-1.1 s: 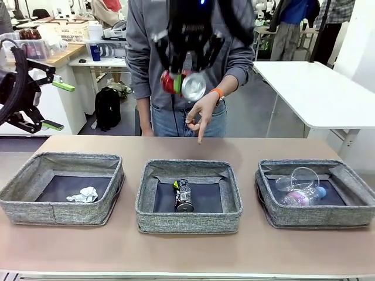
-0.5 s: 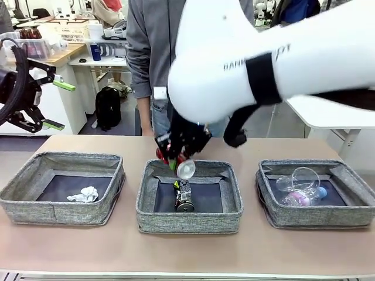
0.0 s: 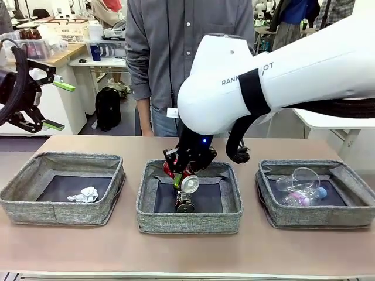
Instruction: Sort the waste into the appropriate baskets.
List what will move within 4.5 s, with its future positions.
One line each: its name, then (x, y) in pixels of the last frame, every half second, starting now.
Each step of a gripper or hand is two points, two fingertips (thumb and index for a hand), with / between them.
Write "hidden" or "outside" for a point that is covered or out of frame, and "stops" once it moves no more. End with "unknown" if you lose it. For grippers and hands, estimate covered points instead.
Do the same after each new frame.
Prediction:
crushed red can: (181, 176) (180, 176) (168, 192) (161, 201) stops
black drink can: (183, 196) (183, 196) (191, 197) (196, 197) stops
hand on the left: (154, 145)/(149, 156) (152, 145)/(148, 156) (152, 144)/(148, 156) (150, 144)/(146, 156) (146, 145)/(143, 157) (142, 146)/(139, 157) (148, 145)/(144, 157) (151, 145)/(148, 157) (153, 146)/(149, 157) (154, 146)/(151, 158)
hand on the right: outside outside outside outside outside (211, 148)/(214, 160) (213, 149)/(215, 160) (215, 149)/(217, 161) (217, 150)/(219, 162) (219, 151)/(221, 163)
robot's right gripper: (188, 179)/(177, 180) (192, 176)/(175, 178) (197, 176)/(170, 178) (191, 164)/(160, 160) (214, 148)/(191, 119) (245, 148)/(229, 114) (235, 148)/(218, 115) stops

